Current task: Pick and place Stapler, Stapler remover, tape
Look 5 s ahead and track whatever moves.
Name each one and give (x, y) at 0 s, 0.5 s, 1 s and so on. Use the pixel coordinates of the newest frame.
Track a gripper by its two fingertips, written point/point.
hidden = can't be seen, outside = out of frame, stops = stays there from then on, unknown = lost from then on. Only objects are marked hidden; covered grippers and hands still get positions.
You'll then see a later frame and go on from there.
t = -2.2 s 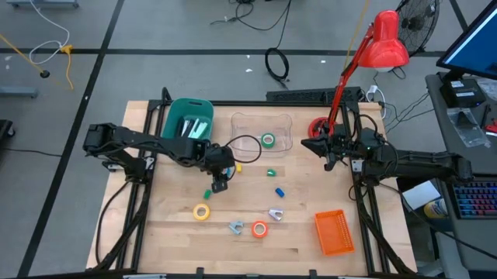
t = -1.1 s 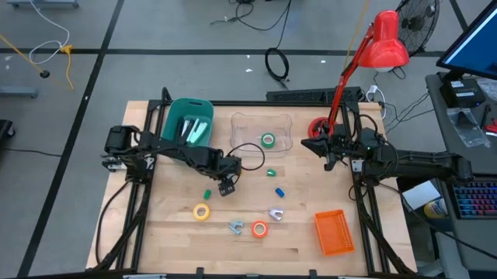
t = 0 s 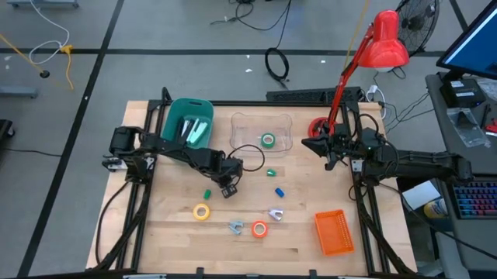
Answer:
blue tape roll: hidden (236, 146) (237, 128) hidden hidden hidden hidden hidden hidden hidden hidden
robot's left gripper: (225, 181)/(226, 183) (235, 168)/(235, 170) (241, 128)/(242, 130) (243, 112)/(244, 114) (252, 131)/(253, 133) (254, 135)/(255, 136) (252, 139)/(253, 140) (251, 141)/(252, 143) stops

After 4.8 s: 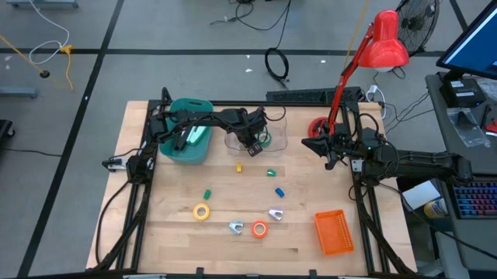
robot's left gripper: (251, 142)/(252, 143) (251, 142)/(253, 146) (252, 140)/(257, 148) (248, 135)/(254, 144) (226, 175)/(234, 185) (203, 206)/(212, 215) (202, 212)/(211, 220) (204, 211)/(213, 218) (206, 212)/(215, 219) (207, 216)/(208, 217) (214, 216)/(215, 217)

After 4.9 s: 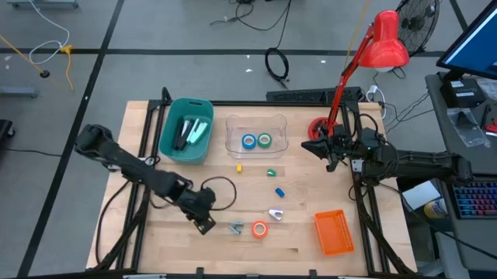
yellow tape roll: hidden (227, 158) (248, 122) (256, 129) (259, 136) (256, 136) (253, 137) stops
robot's left gripper: (208, 223)/(209, 224) (232, 163)/(233, 164) (252, 128)/(253, 129) (260, 137)/(261, 139) (261, 141)/(262, 142) (258, 143)/(258, 144) (255, 143)/(255, 144) (253, 140)/(254, 144) (253, 133)/(255, 141) (238, 137)/(241, 146) (226, 149)/(227, 159)
robot's right gripper: (301, 144)/(301, 144) (301, 144)/(301, 144) (301, 144)/(301, 144) (301, 144)/(301, 144) (301, 144)/(301, 144) (301, 142)/(301, 142) (301, 142)/(301, 142) (301, 143)/(301, 142) (301, 143)/(301, 143) (303, 154)/(303, 154) (299, 174)/(299, 174)

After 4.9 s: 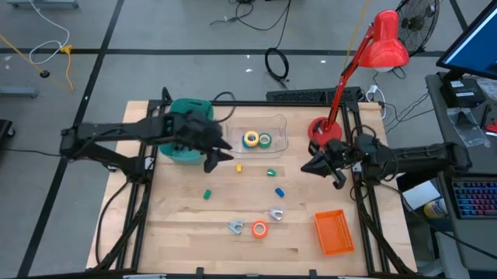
robot's left gripper: (232, 148)/(233, 158) (208, 163)/(208, 172) (193, 170)/(191, 180) (181, 169)/(178, 179) (186, 171)/(183, 181) (189, 173)/(185, 183) stops
robot's right gripper: (301, 170)/(301, 170) (286, 192)/(286, 191) (271, 216)/(270, 216) (259, 226)/(259, 226) (263, 226)/(263, 226) (265, 224)/(265, 224) (257, 225)/(258, 219) (259, 229)/(260, 223) (259, 227)/(259, 221) (259, 225)/(259, 220) (261, 229)/(262, 223)

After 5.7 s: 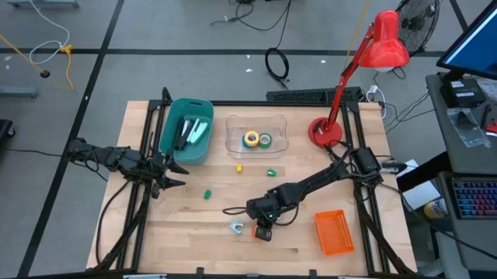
orange tape roll: (259, 230) (261, 189) (262, 148) (264, 128) (267, 136) stops
robot's right gripper: (260, 226)/(260, 225) (243, 208)/(244, 207) (249, 136)/(250, 134) (265, 122)/(266, 120) (268, 134)/(269, 132) (269, 136)/(269, 134) (269, 138)/(269, 136) (267, 138)/(268, 133) (261, 136)/(263, 130) (262, 183)/(262, 177) (275, 206)/(275, 200)

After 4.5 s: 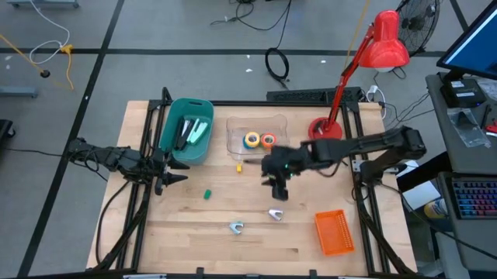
robot's right gripper: (262, 183)/(262, 177) (275, 206)/(275, 200) (276, 201)/(278, 195) (279, 200)/(281, 194) (277, 203)/(280, 198) (278, 208)/(280, 202) (276, 209)/(278, 203) (279, 205)/(281, 199) (279, 194)/(283, 189) stops

